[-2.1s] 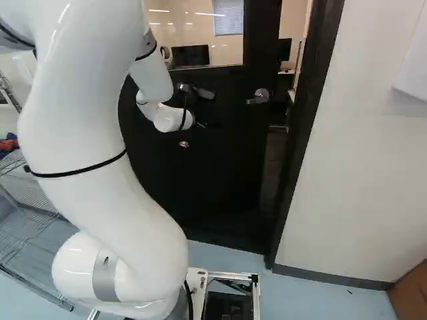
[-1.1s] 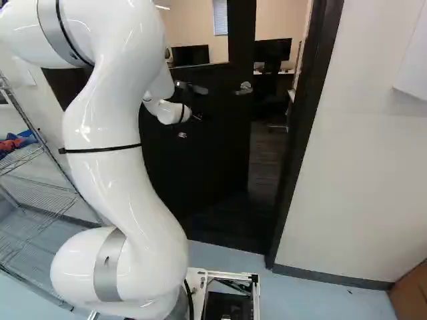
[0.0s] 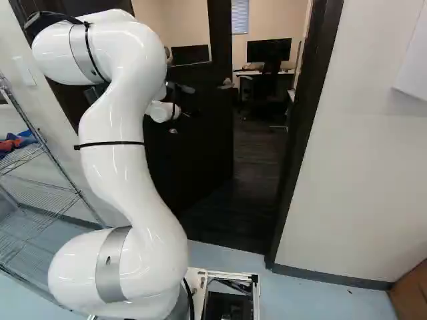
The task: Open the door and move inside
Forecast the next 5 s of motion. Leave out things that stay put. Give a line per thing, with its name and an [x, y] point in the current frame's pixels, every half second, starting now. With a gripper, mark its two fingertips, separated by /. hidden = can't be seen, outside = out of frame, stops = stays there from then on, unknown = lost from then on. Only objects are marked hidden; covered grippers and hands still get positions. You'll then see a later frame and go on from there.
dark door with window: [166, 101] [161, 100] [156, 98] [149, 97] [138, 96] [129, 96] [122, 95] [118, 95] stops
black robot gripper: [175, 108]/[199, 113] [169, 107]/[193, 112] [164, 106]/[186, 110] [158, 105]/[180, 109] [152, 105]/[174, 109] [151, 105]/[172, 109] [154, 105]/[176, 109] [159, 105]/[183, 109] [165, 106]/[189, 110] [170, 107]/[195, 111] [175, 107]/[202, 111]

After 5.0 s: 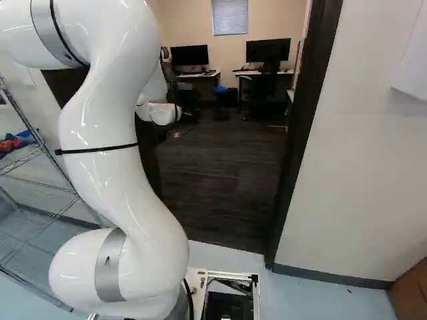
black robot gripper: [175, 107]/[202, 111] [181, 108]/[209, 112] [185, 108]/[215, 113] [189, 109]/[221, 114] [192, 110]/[225, 116] [192, 111]/[226, 117] [186, 116]/[222, 122] [178, 124]/[216, 131] [173, 134]/[215, 142] [171, 140]/[214, 149] [171, 143]/[215, 152]

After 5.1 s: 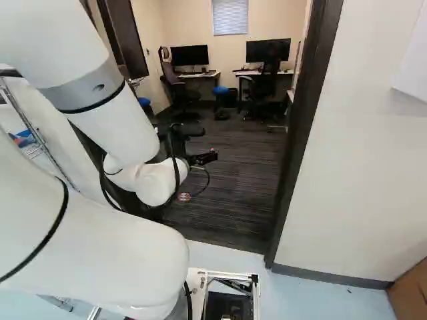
dark door with window: [115, 95] [114, 97] [109, 102] [100, 110] [91, 120] [81, 132] [72, 143] [64, 153] [58, 162] [55, 167] [55, 172]

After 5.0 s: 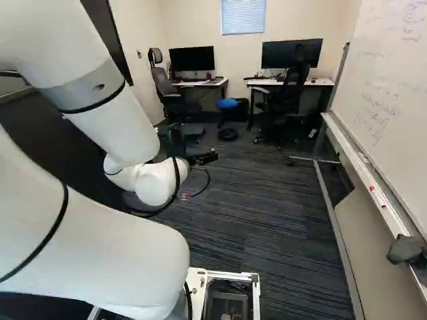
dark door with window: [55, 172] [55, 177] [53, 183] [48, 193] [39, 210] [36, 235] [32, 260] [29, 284] [27, 300] hidden hidden

